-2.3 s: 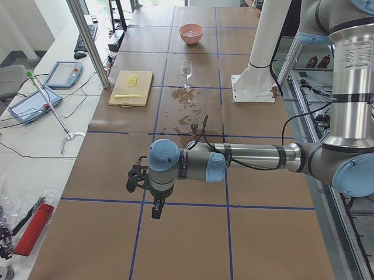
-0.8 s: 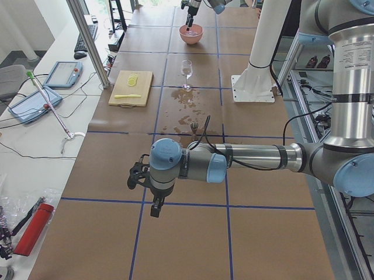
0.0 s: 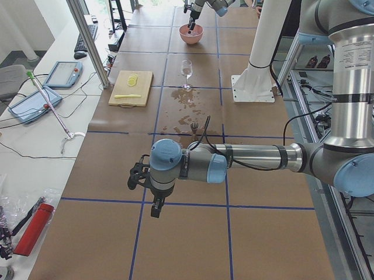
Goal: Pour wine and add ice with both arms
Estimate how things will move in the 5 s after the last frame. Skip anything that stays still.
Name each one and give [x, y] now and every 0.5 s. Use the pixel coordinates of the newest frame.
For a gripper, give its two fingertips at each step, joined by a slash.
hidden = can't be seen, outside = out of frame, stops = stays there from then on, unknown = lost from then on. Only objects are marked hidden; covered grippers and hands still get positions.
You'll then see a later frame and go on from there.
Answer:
clear ice cube: [191, 34] [191, 34] [191, 34] [190, 33] [189, 32] [188, 31] [185, 34] [182, 38] [178, 42] [181, 50] [183, 56]
robot's right gripper: [189, 34]/[188, 29] [190, 35]/[189, 30] [190, 36]/[190, 31] [190, 35]/[190, 33] [190, 35]/[190, 34] [188, 32]/[188, 31] [186, 30]/[186, 29] [180, 34]/[179, 33] [177, 43]/[176, 42] [183, 50]/[183, 49] [184, 56]/[184, 55]

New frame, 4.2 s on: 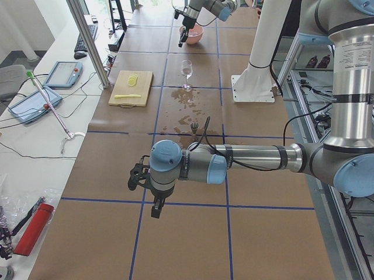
clear ice cube: [180, 47] [182, 53] [184, 59] [186, 62] [186, 67] [186, 72] stops
robot's left gripper: [157, 213]/[164, 191] [158, 213]/[164, 191] [158, 213]/[165, 191] [158, 213]/[165, 191] [158, 213]/[165, 191] [158, 213]/[165, 191] [159, 212]/[165, 191] [162, 208]/[169, 187] [164, 207]/[171, 186] stops
robot's right gripper: [179, 47]/[179, 46] [185, 53]/[185, 51] [184, 59]/[184, 57] [185, 63]/[185, 60] [187, 64]/[186, 57] [186, 60]/[185, 52] [178, 45]/[176, 37] [174, 28]/[170, 21] [179, 14]/[174, 8] [189, 9]/[186, 3] [191, 9]/[189, 3]

